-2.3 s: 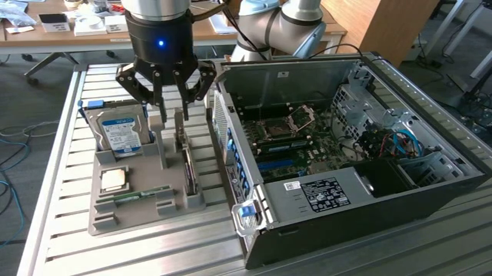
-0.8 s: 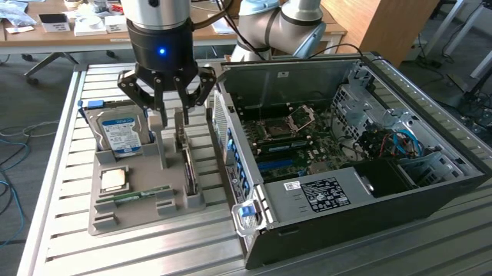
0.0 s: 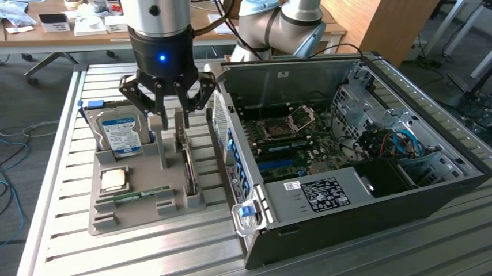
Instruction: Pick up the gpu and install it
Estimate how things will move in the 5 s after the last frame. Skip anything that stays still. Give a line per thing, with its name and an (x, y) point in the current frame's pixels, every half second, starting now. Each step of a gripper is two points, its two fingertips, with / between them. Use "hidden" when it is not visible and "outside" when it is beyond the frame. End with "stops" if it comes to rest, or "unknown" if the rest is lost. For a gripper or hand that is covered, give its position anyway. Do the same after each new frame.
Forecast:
gripper: (186, 125)/(167, 127) (187, 128)/(168, 129) (187, 129)/(168, 131) (187, 130)/(169, 131) (188, 130)/(169, 132) (188, 132)/(170, 133) (189, 133)/(170, 134) stops

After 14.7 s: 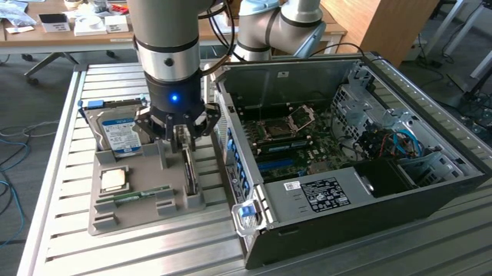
gripper: (194, 148)/(176, 149) (194, 150)/(177, 151) (194, 151)/(177, 152) (194, 151)/(177, 152) (195, 151)/(178, 153) (196, 152)/(179, 154) (196, 154)/(179, 156) (196, 155)/(179, 157) (196, 156)/(179, 159) (196, 158)/(179, 161) (196, 160)/(180, 163)

